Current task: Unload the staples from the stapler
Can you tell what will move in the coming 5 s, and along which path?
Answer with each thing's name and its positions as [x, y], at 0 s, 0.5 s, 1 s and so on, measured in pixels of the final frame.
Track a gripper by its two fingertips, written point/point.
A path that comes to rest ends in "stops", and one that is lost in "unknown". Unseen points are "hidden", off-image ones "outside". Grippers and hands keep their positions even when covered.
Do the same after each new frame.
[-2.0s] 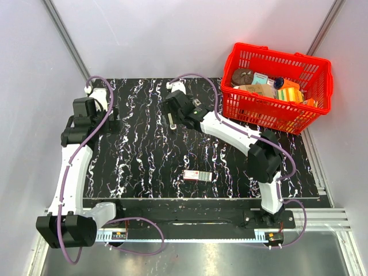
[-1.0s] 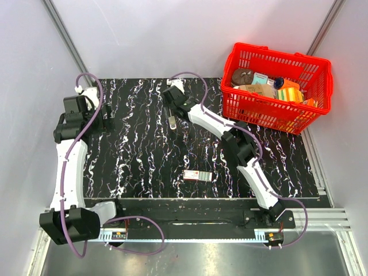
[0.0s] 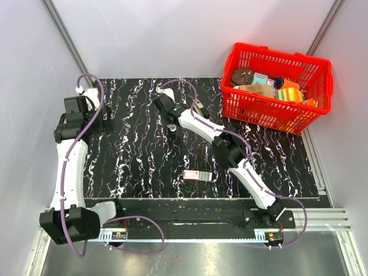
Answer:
beige stapler: [170, 121] [160, 142] [155, 154] [154, 155] [154, 155] [154, 155] [152, 153] [149, 150] [144, 144] [139, 137] [138, 138]
robot's left gripper: [90, 127]/[112, 126] [89, 128]/[111, 127] [89, 130]/[112, 129] [89, 132]/[112, 132] [90, 133]/[112, 134] [90, 134]/[113, 134] [92, 136]/[114, 137] [112, 147]/[130, 149] [120, 148]/[135, 151] [128, 147]/[137, 154] [129, 148]/[135, 153]
robot's right gripper: [166, 121]/[171, 120] [156, 139]/[162, 138] [148, 151]/[159, 150] [145, 155]/[159, 151] [145, 157]/[157, 152] [149, 158]/[160, 154] [151, 159]/[157, 157] [149, 151]/[155, 151] [147, 143]/[153, 144] [143, 135]/[148, 136] [143, 138]/[148, 139]

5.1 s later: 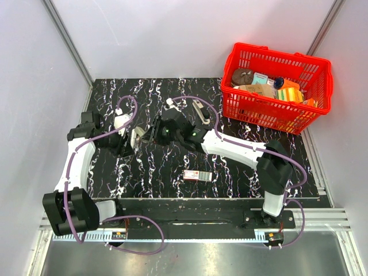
beige stapler: [138, 138] [137, 138] [135, 138] [139, 141] [141, 142] [144, 138] [148, 133] [149, 132] [145, 140] [143, 148] [143, 148]
robot's left gripper: [129, 148]/[134, 153] [129, 150]/[130, 151] [121, 147]/[122, 148] [120, 147]/[121, 148] [122, 136]/[123, 138] [124, 137]/[125, 139] [137, 147]/[140, 150] [111, 131]/[129, 140] [95, 126]/[117, 130] [95, 127]/[117, 131] [97, 131]/[118, 134]
robot's right gripper: [143, 139]/[147, 140] [143, 140]/[147, 142] [143, 150]/[147, 150] [145, 155]/[150, 155] [150, 158]/[153, 157] [149, 157]/[153, 156] [145, 147]/[149, 146] [151, 143]/[156, 142] [146, 150]/[152, 148] [140, 157]/[151, 153] [147, 145]/[163, 139]

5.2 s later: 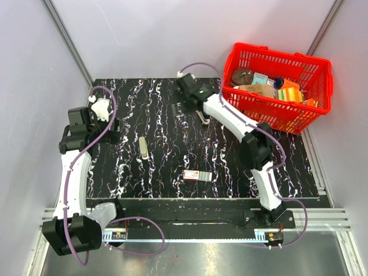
black and beige stapler: [201, 112] [198, 115] [196, 118] [189, 126] [182, 126] [180, 125] [178, 124] [177, 125] [180, 125] [183, 127] [185, 132]
robot's left gripper: [99, 131]/[120, 135] [110, 130]/[129, 136] [109, 130]/[129, 136] [120, 126]/[139, 134] [140, 128]/[157, 135] [159, 130]/[173, 137] [168, 138]/[176, 143] [169, 143]/[170, 144] [160, 137]/[161, 139] [159, 129]/[160, 132] [158, 127]/[158, 129]
robot's right gripper: [176, 114]/[193, 111] [196, 109]/[211, 106] [197, 112]/[207, 111] [187, 127]/[192, 126] [182, 127]/[187, 128] [180, 126]/[184, 128] [175, 127]/[180, 130] [175, 133]/[179, 135] [177, 139]/[181, 140] [187, 143]/[191, 144] [192, 153]/[196, 152]

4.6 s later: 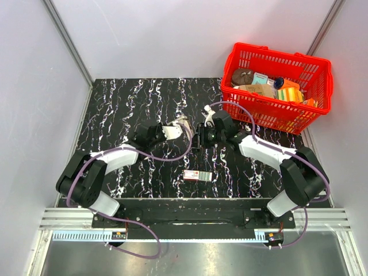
robot's left gripper: [158, 127]/[159, 130] [158, 126]/[159, 128] [171, 132]/[172, 134] [173, 139]/[177, 146] [145, 132]/[151, 136] [126, 135]/[133, 140] [117, 136]/[125, 140] stops
robot's right gripper: [188, 145]/[192, 145] [192, 153]/[196, 153] [190, 133]/[195, 133] [192, 124]/[197, 125] [188, 127]/[193, 126] [178, 131]/[191, 128] [157, 137]/[169, 130] [151, 160]/[159, 152] [151, 159]/[157, 154] [151, 156]/[154, 153] [155, 152]/[156, 151]

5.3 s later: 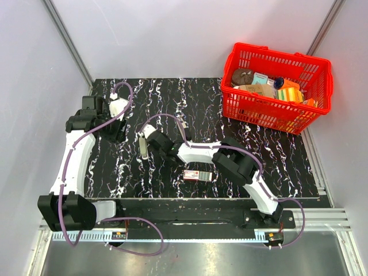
small silver staple strip: hidden hidden hidden [164, 156] [164, 156] [164, 156] [164, 156] [164, 156] [164, 156] [164, 156] [170, 152]
robot's left gripper: [117, 135]/[125, 139] [117, 135]/[125, 139] [135, 132]/[142, 137] [160, 137]/[163, 143] [166, 139]/[169, 145] [168, 139]/[168, 146] [167, 138]/[167, 145] [168, 143]/[168, 145] [168, 145]/[168, 147] [169, 134]/[169, 135] [170, 137]/[169, 139]
robot's right gripper: [163, 146]/[163, 146] [162, 148]/[168, 140] [168, 141]/[177, 135] [193, 139]/[202, 138] [197, 137]/[206, 136] [201, 134]/[209, 133] [202, 134]/[209, 133] [203, 133]/[209, 133] [205, 133]/[211, 133] [205, 132]/[211, 133] [198, 126]/[203, 127]

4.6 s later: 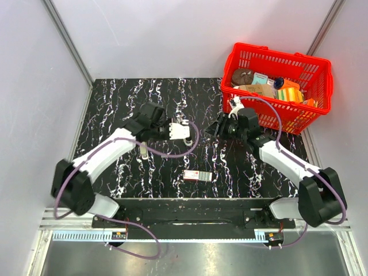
small silver staple strip: [164, 156] [171, 151] [176, 148] [178, 150] [180, 151] [182, 153] [183, 155] [183, 154] [183, 154] [183, 154] hidden
robot's left gripper: [168, 132]/[169, 133] [170, 143]/[170, 144] [174, 145]/[173, 146] [176, 147]/[176, 148] [179, 146]/[179, 147] [181, 154]/[181, 155] [182, 153]/[182, 153] [182, 153]/[182, 153] [182, 153]/[182, 153] [182, 152]/[182, 153] [181, 144]/[180, 149]
robot's right gripper: [204, 131]/[210, 132] [198, 127]/[203, 128] [192, 142]/[197, 140] [188, 151]/[193, 147] [184, 156]/[191, 147] [184, 157]/[190, 148] [185, 158]/[190, 150] [184, 157]/[188, 151] [182, 157]/[185, 153] [182, 156]/[183, 155] [186, 153]/[187, 152]

